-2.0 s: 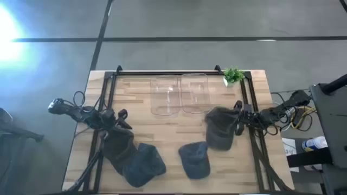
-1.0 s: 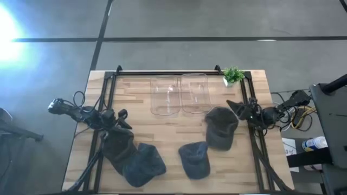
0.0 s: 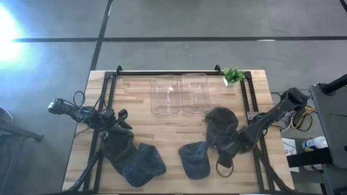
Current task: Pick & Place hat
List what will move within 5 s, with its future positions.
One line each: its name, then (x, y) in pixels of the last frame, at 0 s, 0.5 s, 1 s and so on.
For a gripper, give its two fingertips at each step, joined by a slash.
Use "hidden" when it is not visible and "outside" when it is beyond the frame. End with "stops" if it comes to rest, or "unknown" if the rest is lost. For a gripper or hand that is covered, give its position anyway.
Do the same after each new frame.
black baseball cap: (221, 128) (221, 128) (222, 126) (222, 125) (223, 123) (219, 122) (217, 117) (213, 120) (210, 119) (205, 109) (202, 113)
robot's left gripper: (133, 131)/(130, 135) (133, 131)/(130, 135) (133, 131)/(130, 135) (133, 131)/(130, 135) (133, 131)/(130, 135) (133, 131)/(130, 135) (133, 131)/(130, 135) (126, 97)/(123, 97) (130, 101)/(127, 101) (154, 113)/(155, 117) (176, 110)/(177, 115)
robot's right gripper: (220, 155)/(222, 148) (219, 155)/(223, 148) (222, 146)/(226, 140) (218, 135)/(223, 129) (221, 129)/(222, 129) (226, 123)/(226, 123) (230, 114)/(230, 114) (225, 118)/(225, 118) (222, 117)/(222, 117) (222, 109)/(222, 109) (215, 115)/(215, 115)

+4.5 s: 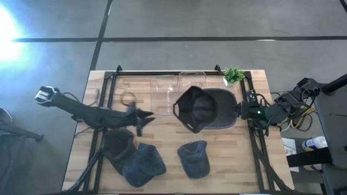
black baseball cap: (205, 109) (202, 113) (198, 117) (194, 119) (194, 122) (196, 119) (198, 112) (205, 109) (214, 113) (222, 119) (228, 126)
robot's left gripper: (154, 113)/(155, 117) (176, 110)/(177, 115) (183, 110)/(183, 115) (195, 114)/(195, 118) (198, 113)/(200, 118) (190, 107)/(192, 111) (186, 100)/(187, 105) (172, 101)/(174, 106) (169, 104)/(171, 108) stops
robot's right gripper: (222, 109)/(222, 109) (215, 115)/(215, 115) (211, 116)/(211, 116) (199, 119)/(199, 119) (197, 123)/(197, 123) (202, 118)/(202, 118) (205, 112)/(205, 112) (214, 105)/(214, 105) (225, 116)/(225, 116) (232, 123)/(232, 123) (233, 132)/(233, 131)

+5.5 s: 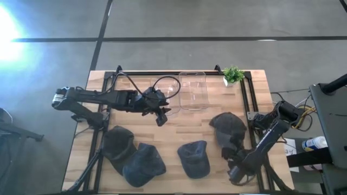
robot's left gripper: (168, 104)/(170, 109) (175, 103)/(177, 107) (178, 106)/(181, 108) (177, 99)/(180, 100) (177, 96)/(179, 94) (177, 96)/(179, 93) (177, 96)/(179, 94) (178, 99)/(181, 98) (179, 102)/(182, 102) (179, 99)/(182, 100) (181, 107)/(183, 109)
robot's right gripper: (229, 147)/(230, 140) (233, 163)/(235, 154) (226, 149)/(231, 145) (224, 139)/(228, 132) (225, 138)/(228, 131) (225, 139)/(228, 131) (225, 139)/(228, 131) (225, 139)/(228, 131) (225, 138)/(228, 131) (223, 141)/(227, 134) (220, 134)/(224, 128)

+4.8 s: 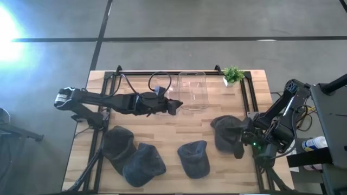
black baseball cap: (229, 134) (229, 134) (229, 134) (229, 134) (229, 134) (229, 133) (229, 130) (229, 127) (229, 125) (225, 124) (216, 125)
robot's left gripper: (179, 101)/(182, 103) (179, 112)/(182, 114) (176, 125)/(177, 128) (174, 127)/(175, 130) (174, 125)/(176, 129) (175, 125)/(177, 128) (175, 122)/(177, 126) stops
robot's right gripper: (222, 136)/(225, 129) (217, 147)/(220, 140) (228, 162)/(231, 155) (230, 161)/(233, 154) (230, 157)/(232, 150) (228, 152)/(230, 145) (225, 146)/(227, 140) (224, 142)/(226, 137) (225, 138)/(226, 137) (224, 136)/(224, 136) (219, 135)/(219, 135)

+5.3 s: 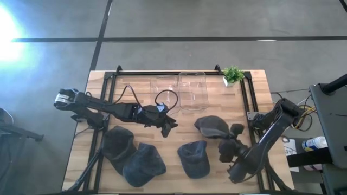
black baseball cap: (212, 127) (204, 114) (208, 86) (205, 83) (200, 84) (196, 87) (195, 89) stops
robot's left gripper: (176, 121)/(178, 124) (176, 121)/(177, 124) (176, 119)/(178, 123) (176, 119)/(178, 122) (175, 118)/(178, 121) (175, 118)/(178, 121) (175, 118)/(178, 121) (175, 118)/(178, 121) (175, 117)/(178, 121) (169, 123)/(172, 127) (153, 150)/(153, 155)
robot's right gripper: (219, 134)/(220, 134) (216, 125)/(216, 124) (211, 97)/(212, 97) (199, 98)/(199, 97) (196, 97)/(196, 97) (194, 97)/(194, 96) (191, 101)/(191, 99) (193, 102)/(191, 98) (197, 108)/(195, 101) (203, 116)/(202, 108) (209, 142)/(210, 134)

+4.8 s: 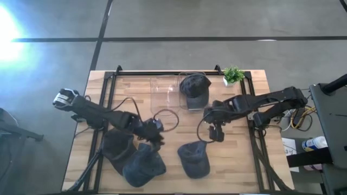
blue baseball cap: (195, 159) (195, 159) (195, 159) (195, 159) (195, 159) (194, 158) (194, 157) (195, 154) (196, 151) (202, 149) (206, 168)
robot's left gripper: (163, 140)/(164, 144) (141, 159)/(141, 164) (131, 164)/(131, 169) (138, 158)/(137, 164) (161, 147)/(160, 153) (179, 134)/(179, 139) (184, 143)/(183, 148) (182, 150)/(180, 155) (188, 155)/(187, 160) (180, 142)/(180, 148) (177, 146)/(178, 151)
robot's right gripper: (208, 131)/(209, 123) (207, 153)/(209, 145) (209, 172)/(214, 166) (206, 185)/(212, 182) (196, 185)/(202, 184) (194, 178)/(200, 177) (199, 183)/(204, 182) (196, 171)/(201, 170) (198, 160)/(199, 160) (214, 154)/(214, 154) (216, 179)/(216, 179)

